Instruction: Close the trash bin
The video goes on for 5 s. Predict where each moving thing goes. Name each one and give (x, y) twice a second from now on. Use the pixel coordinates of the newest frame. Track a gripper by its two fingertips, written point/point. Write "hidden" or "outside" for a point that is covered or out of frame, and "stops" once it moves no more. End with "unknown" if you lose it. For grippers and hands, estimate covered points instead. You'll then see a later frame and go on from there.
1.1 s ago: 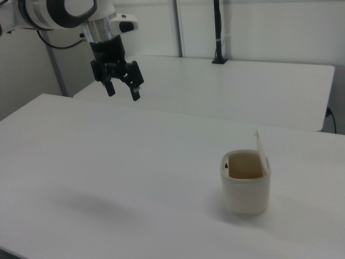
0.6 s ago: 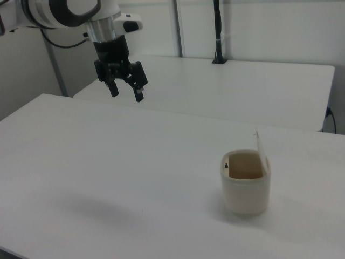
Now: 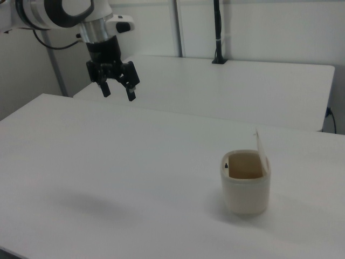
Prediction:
cream trash bin lid: (262, 153) (262, 153) (262, 153) (262, 153) (262, 153) (262, 153) (262, 153) (261, 153) (260, 153) (249, 159) (247, 162)
gripper: (132, 99)/(109, 96) (123, 99)/(101, 96) (115, 101)/(111, 101) (115, 101)/(115, 101) (155, 96)/(155, 96) (208, 98)/(208, 98) (250, 106)/(250, 106) (271, 133)/(270, 133) (267, 139)/(267, 139) (244, 143)/(244, 143) (229, 160)/(229, 160)

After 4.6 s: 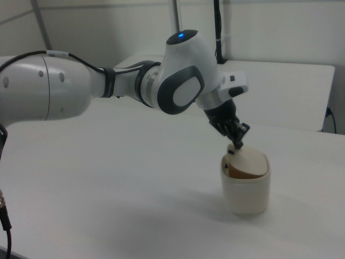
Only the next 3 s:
gripper: (241, 146)/(241, 146) (229, 160)/(229, 160) (230, 157)/(230, 157) (189, 100)/(189, 100) (132, 95)/(132, 95) (110, 97)/(110, 97) (115, 99)/(104, 97)

